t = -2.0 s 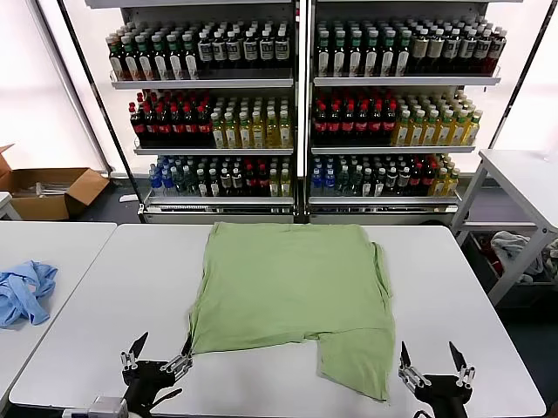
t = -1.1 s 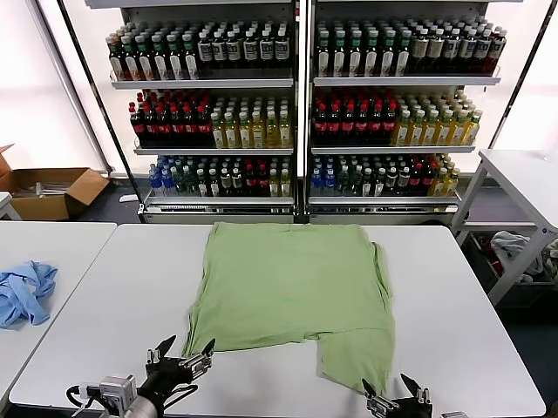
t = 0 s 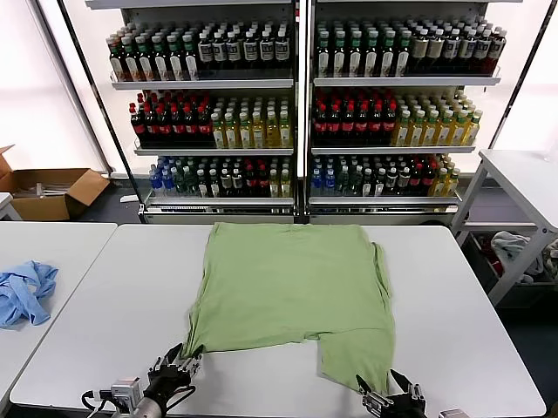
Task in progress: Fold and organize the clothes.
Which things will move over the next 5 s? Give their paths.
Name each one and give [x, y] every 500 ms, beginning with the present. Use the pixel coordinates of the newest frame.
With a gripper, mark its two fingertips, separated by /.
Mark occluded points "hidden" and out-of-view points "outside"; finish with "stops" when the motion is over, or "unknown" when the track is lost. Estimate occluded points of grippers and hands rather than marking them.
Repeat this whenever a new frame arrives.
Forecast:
green shirt: [296, 294] [296, 294] [296, 294] [296, 294] [296, 293] [296, 293] [294, 291] [293, 290] [292, 288] [291, 286] [289, 283]
robot's left gripper: [184, 352]/[202, 352] [194, 353]/[196, 353] [194, 346]/[196, 346] [190, 333]/[192, 333] [192, 334]/[194, 335] [192, 336]/[194, 337] [192, 337]/[194, 337] [192, 332]/[194, 332] [181, 331]/[183, 331] [171, 345]/[173, 346] [176, 318]/[178, 318]
robot's right gripper: [388, 375]/[358, 379] [375, 378]/[367, 379] [373, 371]/[370, 372] [380, 341]/[377, 341] [384, 360]/[376, 360] [395, 378]/[364, 376] [380, 378]/[358, 378] [368, 368]/[366, 368] [389, 342]/[386, 342] [397, 343]/[394, 344] [381, 322]/[379, 322]

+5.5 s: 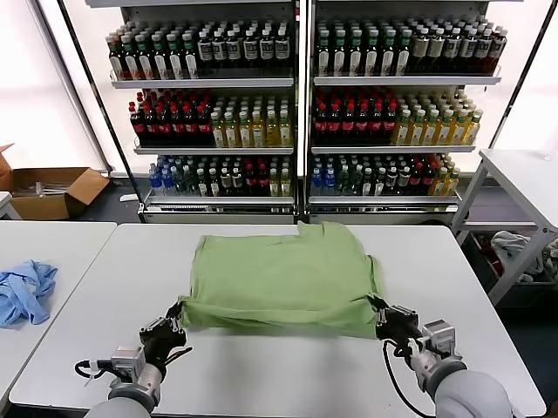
robot's left gripper: [181, 302]/[183, 302] [185, 296]/[187, 296] [186, 291]/[188, 291] [181, 285]/[188, 285] [165, 275]/[194, 278] [161, 278]/[199, 283] [165, 300]/[202, 306] [165, 309]/[200, 312] [165, 308]/[198, 307] [174, 309]/[196, 308] [185, 312]/[192, 312]
robot's right gripper: [370, 296]/[368, 297] [362, 277]/[360, 278] [353, 275]/[351, 276] [360, 272]/[358, 273] [369, 249]/[354, 253] [383, 228]/[348, 239] [400, 273]/[365, 280] [399, 306]/[366, 312] [388, 310]/[357, 315] [380, 307]/[350, 312] [365, 308]/[353, 311]

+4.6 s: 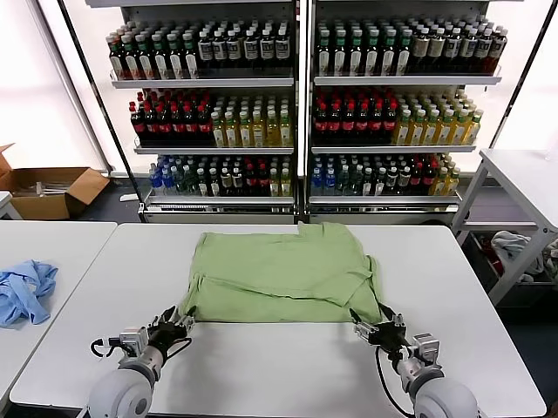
green shirt: [285, 276] [284, 280] [283, 284] [280, 299] [277, 322] [274, 338] stops
robot's left gripper: [176, 310]/[195, 309] [187, 313]/[191, 313] [186, 317]/[187, 317] [177, 335]/[179, 335] [154, 374]/[157, 374] [149, 379]/[157, 379] [121, 367]/[149, 366] [129, 312]/[173, 312] [156, 283]/[192, 287] stops
robot's right gripper: [378, 307]/[351, 312] [364, 309]/[355, 310] [368, 310]/[366, 310] [377, 338]/[374, 338] [384, 372]/[381, 373] [386, 383]/[375, 388] [407, 380]/[372, 389] [415, 313]/[378, 320] [374, 253]/[345, 258] [349, 236]/[322, 243] [344, 244]/[318, 252]

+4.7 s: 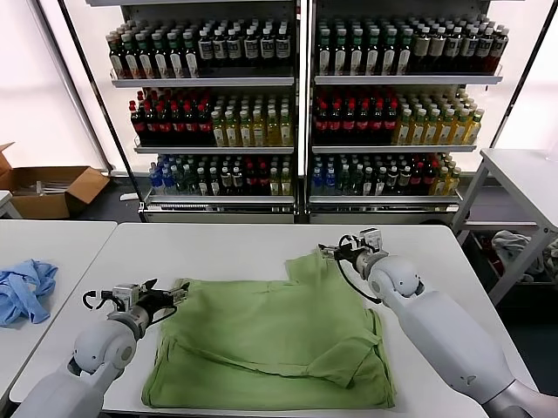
green shirt: [274, 340] [274, 340] [274, 340] [274, 340] [274, 339] [274, 342] [274, 348] [274, 360] [276, 364] stops
robot's left gripper: [157, 281]/[188, 284] [164, 283]/[193, 285] [175, 287]/[196, 288] [188, 289]/[192, 289] [184, 280]/[186, 280] [174, 283]/[175, 283] [170, 306]/[172, 306] [172, 325]/[174, 325] [170, 333]/[172, 333] [168, 332]/[175, 334] [143, 326]/[170, 333]
robot's right gripper: [346, 239]/[320, 247] [344, 246]/[318, 255] [338, 255]/[316, 263] [326, 264]/[319, 267] [330, 257]/[328, 258] [345, 255]/[343, 255] [353, 282]/[351, 283] [369, 316]/[366, 317] [370, 335]/[368, 336] [385, 342]/[376, 343] [423, 339]/[389, 334]

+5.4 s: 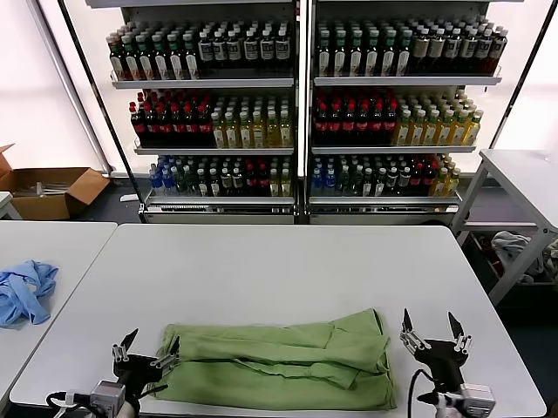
green shirt: [276, 365] [276, 365] [276, 365] [259, 358] [242, 351] [194, 340] [160, 332] [178, 334] [197, 337] stops
robot's left gripper: [138, 333]/[178, 339] [148, 345]/[185, 343] [153, 351]/[187, 345] [176, 351]/[190, 349] [170, 330]/[173, 330] [63, 294]/[66, 293] [111, 286]/[114, 286] [189, 300]/[191, 300] [223, 314]/[226, 314] [249, 322]/[270, 329] [213, 303]/[251, 312]
robot's right gripper: [449, 316]/[407, 312] [469, 317]/[428, 313] [476, 314]/[436, 311] [478, 310]/[437, 307] [473, 304]/[433, 301] [472, 296]/[431, 294] [473, 296]/[432, 292] [470, 293]/[429, 291] [466, 295]/[425, 293] [463, 290]/[422, 289] [463, 286]/[422, 285]

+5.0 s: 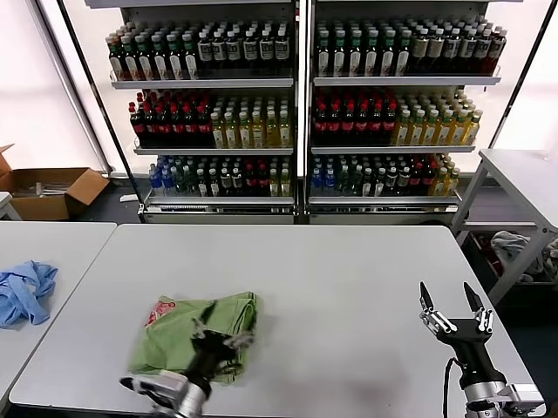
green shirt: [197, 337] [197, 337] [198, 337] [199, 336] [194, 335] [149, 314] [78, 280] [143, 310] [189, 311] [192, 311] [195, 311]
robot's left gripper: [213, 303]/[251, 312] [130, 304]/[167, 302] [127, 327]/[163, 322] [155, 330]/[176, 328] [167, 330]/[170, 330] [100, 284]/[104, 284] [82, 254]/[86, 254] [191, 305]/[194, 306] [222, 285]/[236, 290] [200, 259]/[239, 271] [157, 252]/[201, 261]
robot's right gripper: [463, 286]/[422, 285] [465, 288]/[423, 286] [466, 288]/[424, 286] [466, 288]/[424, 286] [466, 283]/[424, 281] [456, 276]/[415, 275] [458, 274]/[416, 273] [462, 276]/[420, 275] [453, 275]/[412, 275] [397, 272]/[362, 272] [283, 293]/[252, 298]

